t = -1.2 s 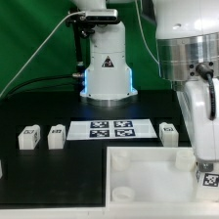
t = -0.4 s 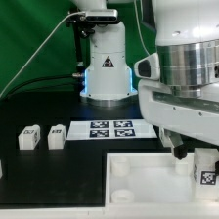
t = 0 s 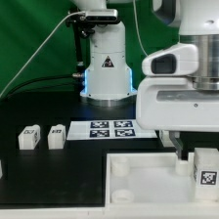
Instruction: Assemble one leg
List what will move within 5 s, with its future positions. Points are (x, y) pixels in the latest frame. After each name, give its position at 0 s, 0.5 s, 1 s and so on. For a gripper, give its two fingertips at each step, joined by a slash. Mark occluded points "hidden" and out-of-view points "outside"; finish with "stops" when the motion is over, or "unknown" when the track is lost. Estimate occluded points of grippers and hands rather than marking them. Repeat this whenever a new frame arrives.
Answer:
gripper: (190, 159)/outside (201, 160)/outside (201, 158)/outside (211, 157)/(214, 167) (217, 157)/(216, 167) (212, 154)/outside (198, 155)/outside (183, 165)/outside (182, 169)/outside (193, 168)/(212, 174) (199, 164)/(202, 174)

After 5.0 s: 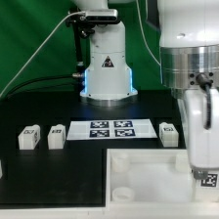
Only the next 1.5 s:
gripper: (199, 164)/(202, 174) (197, 161)/(196, 171) (204, 151)/(204, 169) (212, 126)/(215, 141)

